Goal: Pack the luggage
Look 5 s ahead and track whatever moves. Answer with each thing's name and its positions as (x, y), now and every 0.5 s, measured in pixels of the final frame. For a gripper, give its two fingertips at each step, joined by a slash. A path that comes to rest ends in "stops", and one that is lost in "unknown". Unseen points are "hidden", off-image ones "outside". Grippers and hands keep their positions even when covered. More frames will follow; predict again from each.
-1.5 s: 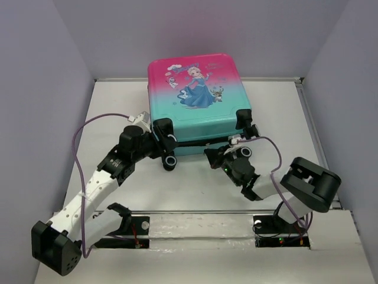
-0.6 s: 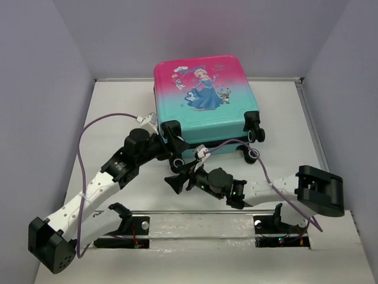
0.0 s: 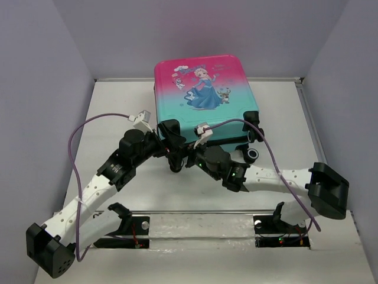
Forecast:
robot's left gripper: (171, 143)/(185, 138) (163, 137)/(178, 131) (168, 126)/(181, 124) (157, 131)/(171, 128) (165, 140)/(171, 139) (167, 142)/(171, 141) (166, 142)/(170, 141) (164, 144)/(171, 142) (164, 159)/(170, 157) (169, 154)/(175, 153) (171, 148)/(178, 147)
robot's right gripper: (168, 151)/(184, 143) (163, 142)/(177, 137) (162, 133)/(177, 130) (172, 133)/(187, 131) (177, 140)/(193, 137) (168, 139)/(182, 136) (165, 135)/(176, 133) (168, 133)/(178, 131) (172, 136)/(183, 133) stops

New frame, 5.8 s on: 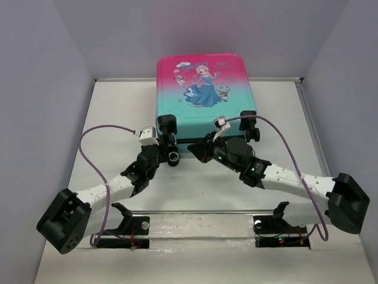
pink and teal suitcase: (205, 104) (201, 104) (199, 103) (200, 103) (201, 103) (205, 103) (217, 108) stops
robot's left gripper: (166, 145)/(166, 145) (150, 138)/(150, 138) (139, 149)/(152, 144) (141, 136)/(156, 131) (153, 138)/(166, 135) (167, 138)/(175, 135) (200, 149)/(207, 146) (202, 152)/(208, 150) (201, 153)/(208, 152) (200, 162)/(210, 168) (173, 164)/(185, 164)
robot's right gripper: (188, 145)/(189, 145) (181, 153)/(193, 147) (171, 147)/(185, 140) (180, 149)/(195, 143) (180, 149)/(195, 143) (195, 147)/(210, 142) (201, 142)/(215, 140) (198, 144)/(210, 147) (190, 144)/(200, 149) (184, 147)/(192, 149) (190, 147)/(198, 149)

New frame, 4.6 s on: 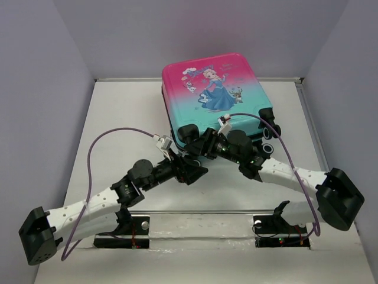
pink and teal suitcase: (216, 108) (217, 108) (217, 108) (217, 108) (214, 109) (208, 112) (208, 112) (208, 112) (207, 112) stops
robot's left gripper: (197, 162)/(207, 168) (174, 165)/(185, 165) (182, 156)/(193, 158) (190, 155)/(191, 155) (181, 154)/(181, 154) (165, 153)/(166, 153) (165, 153)/(166, 153) (165, 153)/(166, 153) (165, 154)/(166, 154) stops
robot's right gripper: (184, 147)/(192, 149) (190, 147)/(199, 149) (191, 148)/(200, 149) (190, 150)/(198, 151) (198, 155)/(204, 154) (195, 159)/(206, 157) (166, 155)/(182, 148) (160, 152)/(174, 147) (176, 155)/(187, 150) (189, 158)/(202, 151) (162, 153)/(174, 147)

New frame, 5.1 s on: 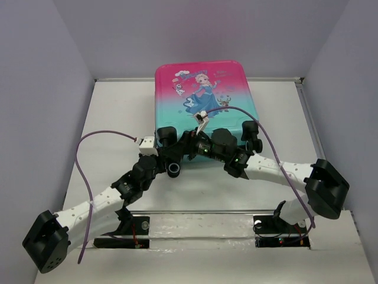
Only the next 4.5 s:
pink and teal suitcase: (205, 113) (206, 112) (208, 112) (210, 111) (210, 111) (211, 114) (212, 117) (214, 118) (212, 113) (212, 113)
robot's left gripper: (164, 155)/(164, 155) (165, 156)/(166, 156) (178, 159)/(178, 159) (183, 159)/(184, 159) (186, 161)/(187, 161) (185, 163)/(186, 163) (175, 165)/(176, 165) (172, 156)/(173, 155) (139, 133)/(155, 127) (125, 124)/(142, 126)
robot's right gripper: (162, 149)/(172, 145) (168, 144)/(178, 145) (183, 153)/(194, 158) (179, 153)/(189, 154) (175, 156)/(184, 155) (181, 152)/(187, 153) (206, 164)/(211, 162) (207, 164)/(213, 163) (194, 165)/(194, 165) (194, 157)/(208, 144)

